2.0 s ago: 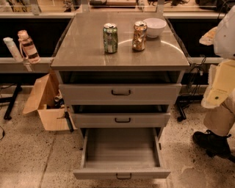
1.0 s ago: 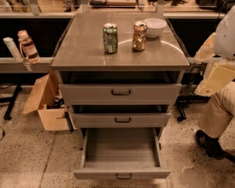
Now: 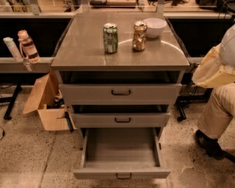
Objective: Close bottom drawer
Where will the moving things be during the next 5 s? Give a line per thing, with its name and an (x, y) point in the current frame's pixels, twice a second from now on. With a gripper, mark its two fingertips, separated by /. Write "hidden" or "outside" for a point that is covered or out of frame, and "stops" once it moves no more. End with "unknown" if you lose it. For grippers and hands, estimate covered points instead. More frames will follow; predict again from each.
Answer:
robot gripper with yellow fingers: (193, 78)/(194, 82) (189, 87)/(191, 91) (187, 89)/(189, 93) (185, 94)/(186, 98) (181, 112)/(182, 116) (178, 127)/(179, 132) (178, 137)/(179, 142) (178, 145)/(179, 149) (177, 149)/(178, 153) (176, 153)/(177, 158) (175, 156)/(177, 161)

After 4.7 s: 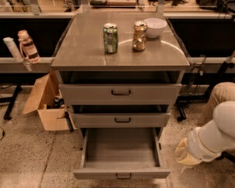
robot gripper with yellow fingers: (175, 155)/(177, 159) (175, 157)/(177, 162) (174, 164)/(176, 169) (172, 174)/(174, 178) (169, 182)/(171, 185) (165, 187)/(167, 187) (164, 186)/(166, 187) (161, 183)/(163, 187) (158, 181)/(160, 185) (156, 180)/(157, 184) (152, 179)/(154, 182)

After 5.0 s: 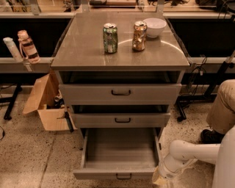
grey drawer with black handle: (122, 153) (122, 153) (122, 153) (122, 153) (122, 153) (122, 153) (122, 153) (122, 152) (122, 151) (122, 150) (122, 149)
robot gripper with yellow fingers: (152, 179)/(154, 182) (152, 180)/(153, 184) (151, 182)/(153, 186) (150, 183)/(152, 187) (149, 185)/(151, 187) (148, 179)/(149, 182) (146, 174)/(147, 177) (145, 170)/(146, 173) (145, 169)/(146, 171) (145, 167)/(146, 170) (145, 165)/(146, 168)

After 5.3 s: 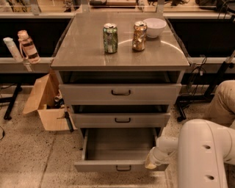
grey drawer with black handle: (122, 148) (122, 148) (122, 147) (122, 147) (122, 148) (122, 148) (122, 148) (122, 148) (122, 148) (122, 147) (122, 143)
robot gripper with yellow fingers: (145, 164)/(146, 167) (145, 164)/(146, 167) (145, 162)/(146, 165) (145, 162)/(146, 165) (145, 165)/(146, 168) (144, 166)/(146, 169) (145, 165)/(146, 168) (144, 164)/(145, 167) (144, 164)/(145, 167) (144, 163)/(145, 166) (144, 157)/(145, 160)

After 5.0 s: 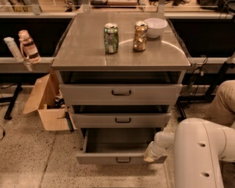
grey drawer with black handle: (122, 143) (122, 141) (122, 141) (122, 137) (122, 133) (122, 133) (122, 133) (122, 132) (122, 131) stops
robot gripper with yellow fingers: (144, 157)/(145, 160) (144, 157)/(145, 161) (144, 155)/(145, 163) (146, 150)/(146, 167) (148, 145)/(146, 172) (147, 147)/(146, 170) (146, 154)/(145, 163) (144, 148)/(144, 154) (142, 143)/(143, 145) (142, 143)/(143, 145) (142, 140)/(143, 149)

